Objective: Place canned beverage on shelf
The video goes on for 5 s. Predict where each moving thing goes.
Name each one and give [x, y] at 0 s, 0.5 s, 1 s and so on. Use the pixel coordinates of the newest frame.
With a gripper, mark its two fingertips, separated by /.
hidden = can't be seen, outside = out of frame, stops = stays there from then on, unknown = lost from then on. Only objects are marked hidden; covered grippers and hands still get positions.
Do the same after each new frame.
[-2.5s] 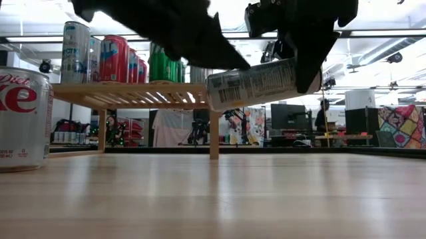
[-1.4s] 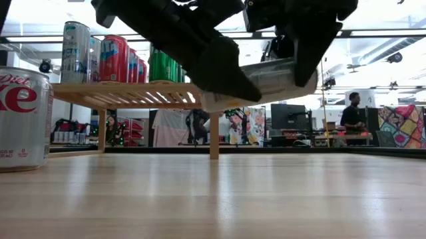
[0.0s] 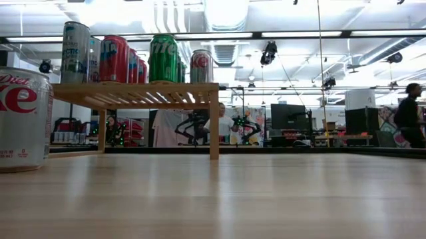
slim white and yellow can: hidden hidden hidden hidden [184, 13] [192, 39] [185, 55] [186, 67] [186, 57] [186, 58] [188, 60]
robot's left gripper: outside outside outside outside outside outside outside outside outside outside [174, 5]/outside
robot's right gripper: outside outside outside outside outside [173, 32]/[189, 39] [161, 41]/[180, 51] [162, 42]/[182, 54] [158, 25]/[177, 37] [158, 26]/[178, 38] [159, 28]/[178, 39]

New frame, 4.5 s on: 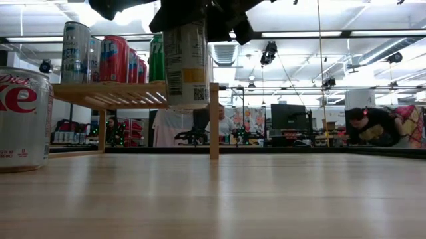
slim white and yellow can: [186, 58] [188, 60] [191, 62] [187, 68] [184, 74] [180, 79] [181, 50] [188, 14] [202, 15] [217, 16] [229, 18]
robot's left gripper: outside [174, 5]/outside [184, 11]/outside [185, 9]/outside [185, 11]/outside [179, 33]/[183, 24] [177, 17]/[180, 3] outside outside outside outside
robot's right gripper: [158, 26]/[178, 38] [159, 28]/[178, 39] [161, 31]/[180, 41] [158, 29]/[176, 39] [155, 28]/[177, 43] [162, 35]/[184, 49] outside/[199, 16] outside/[214, 1] outside outside/[192, 3] [227, 18]/[243, 20]

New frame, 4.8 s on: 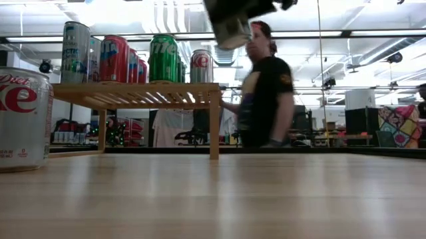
slim white and yellow can: [226, 17] [235, 19] [237, 20] [238, 19] [237, 19] [222, 10] hidden hidden hidden hidden hidden
robot's right gripper: [216, 18]/[229, 21] [227, 25]/[242, 25] [226, 26]/[242, 26] [228, 26]/[243, 25] [227, 27]/[241, 26] [215, 12]/[235, 20] outside outside outside outside outside

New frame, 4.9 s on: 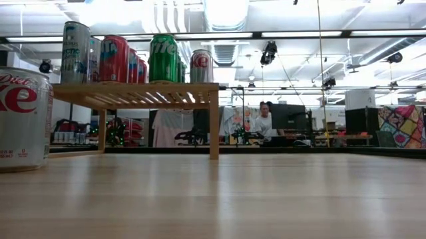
slim white and yellow can: hidden [215, 2] [215, 2] [215, 2] [190, 3] [134, 8] [128, 16] [122, 24] [127, 18] [127, 16] [125, 25]
robot's left gripper: outside outside outside outside outside outside outside [124, 3]/outside outside outside [125, 7]/[131, 1]

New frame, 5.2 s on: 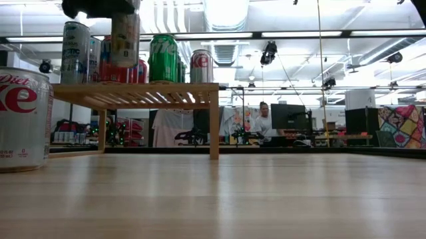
slim white and yellow can: [125, 31] [130, 38] [131, 41] [132, 44] [133, 46] [134, 49] [133, 50] [134, 50] [134, 50] [134, 50] [130, 50]
robot's left gripper: [124, 13]/[132, 9] [128, 24]/[137, 20] [127, 27]/[138, 24] [128, 31]/[141, 28] [129, 34]/[142, 31] [131, 37]/[145, 35] [128, 37]/[144, 35] [127, 35]/[145, 31] [127, 33]/[145, 29] [127, 31]/[145, 28] [122, 31]/[140, 29]
robot's right gripper: outside outside outside outside outside outside outside outside outside [131, 33]/[141, 38] [120, 52]/[123, 52]

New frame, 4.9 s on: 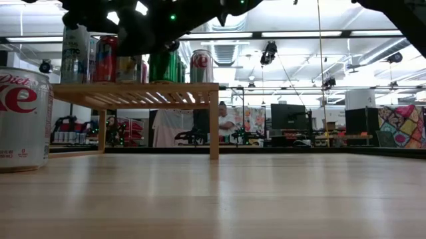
robot's left gripper: [123, 31]/[141, 29] [124, 29]/[142, 26] [125, 27]/[142, 22] [128, 15]/[145, 9] outside outside [111, 23]/[111, 23] [121, 35]/[121, 35] [126, 35]/[126, 35] [127, 39]/[127, 39] [128, 24]/[128, 24]
robot's right gripper: [119, 52]/[123, 52] [121, 52]/[122, 53] [120, 49]/[120, 49] [121, 46]/[121, 46] [118, 34]/[119, 33] outside outside outside outside [150, 11]/[150, 11] [154, 16]/[155, 16]

